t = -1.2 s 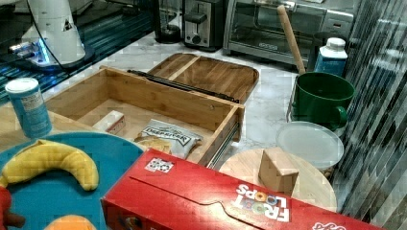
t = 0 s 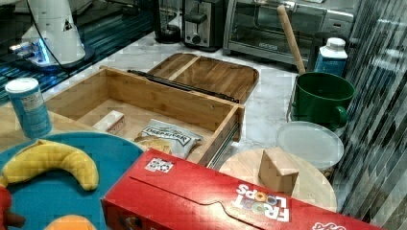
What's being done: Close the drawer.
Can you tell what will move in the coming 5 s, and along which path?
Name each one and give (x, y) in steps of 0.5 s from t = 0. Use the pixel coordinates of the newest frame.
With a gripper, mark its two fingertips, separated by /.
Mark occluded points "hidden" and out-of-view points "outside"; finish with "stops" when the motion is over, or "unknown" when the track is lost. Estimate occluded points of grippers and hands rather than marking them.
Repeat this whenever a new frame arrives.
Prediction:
wooden drawer with black handle: (150, 116) (150, 116) (150, 116) (150, 116) (150, 116) (149, 116) (146, 119) (143, 121) (124, 138) (102, 159) (93, 166)
Deep River chip bag: (165, 141) (165, 141) (165, 141) (165, 141) (165, 141) (165, 142) (162, 144) (159, 146) hidden hidden hidden
small white and red box: (109, 125) (109, 125) (109, 125) (109, 125) (109, 125) (108, 125) (105, 127) (102, 129) hidden hidden hidden
black robot gripper: outside outside outside (201, 57)/(203, 56) (192, 71)/(194, 70) (184, 84)/(187, 82) (181, 89)/(183, 87) (177, 94)/(180, 92) (160, 112)/(163, 111) (139, 134)/(143, 132) (130, 140)/(135, 138)

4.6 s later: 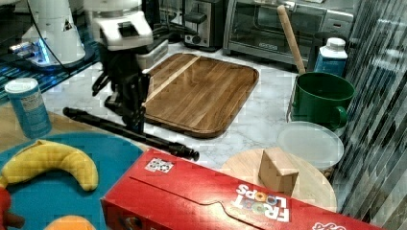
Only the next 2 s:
wooden drawer with black handle: (97, 163) (92, 167) stops

